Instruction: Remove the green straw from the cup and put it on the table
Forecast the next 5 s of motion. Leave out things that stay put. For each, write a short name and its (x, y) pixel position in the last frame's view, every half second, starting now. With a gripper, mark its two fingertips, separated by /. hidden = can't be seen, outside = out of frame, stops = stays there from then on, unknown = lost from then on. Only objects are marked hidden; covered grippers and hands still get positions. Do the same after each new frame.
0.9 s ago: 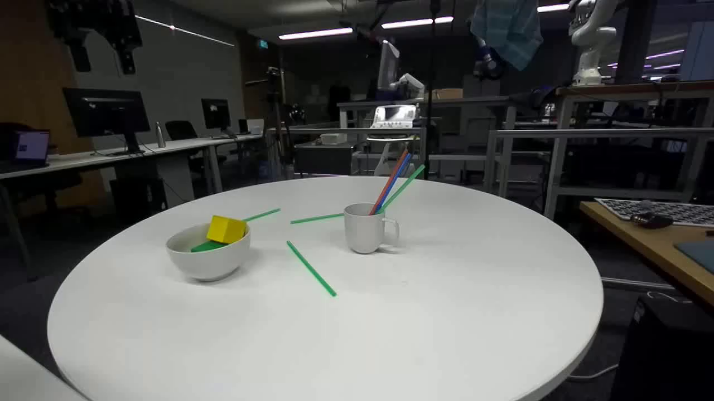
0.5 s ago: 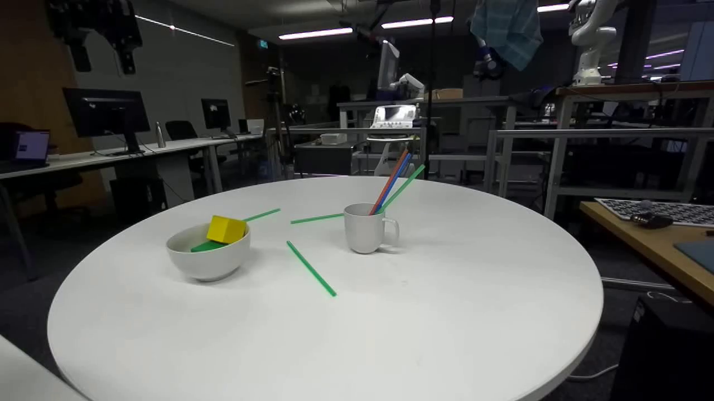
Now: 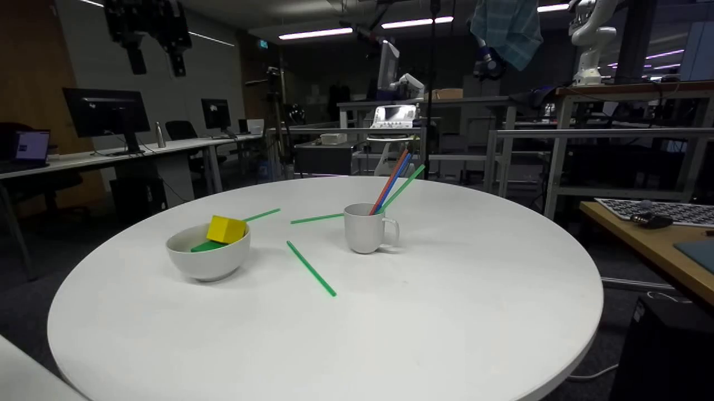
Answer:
gripper: (179, 80)/(142, 74) (267, 98)/(234, 94) (329, 134)/(297, 128) (366, 150)/(335, 143) (367, 154)/(338, 145) (363, 166)/(336, 154) (378, 170)/(354, 154) (404, 177)/(385, 163) (413, 184)/(400, 172) (416, 204)/(405, 193) (423, 210)/(416, 203)

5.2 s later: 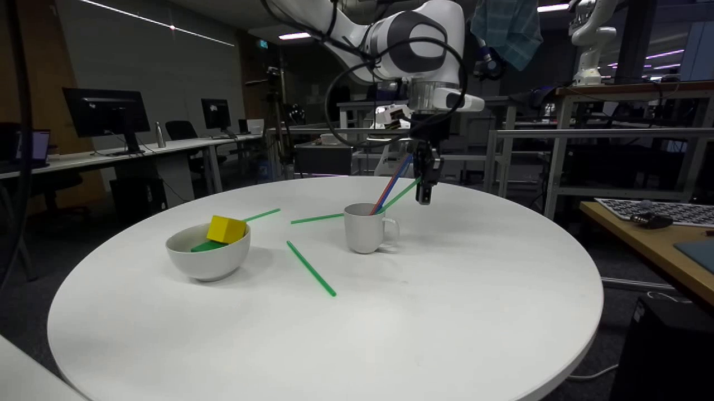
green straw: (388, 205) (390, 201) (393, 179) (384, 153) (370, 126) (332, 136) (307, 167) (302, 199) (306, 227) (311, 249) (316, 253)
gripper: (425, 207)/(421, 203) (430, 199)/(430, 199) (434, 178)/(434, 178) (439, 124)/(439, 124) (414, 106)/(414, 106) (365, 124)/(365, 124) (337, 158)/(337, 158) (331, 182)/(330, 182) (337, 180)/(326, 176) (346, 168)/(327, 161) (352, 132)/(330, 126)

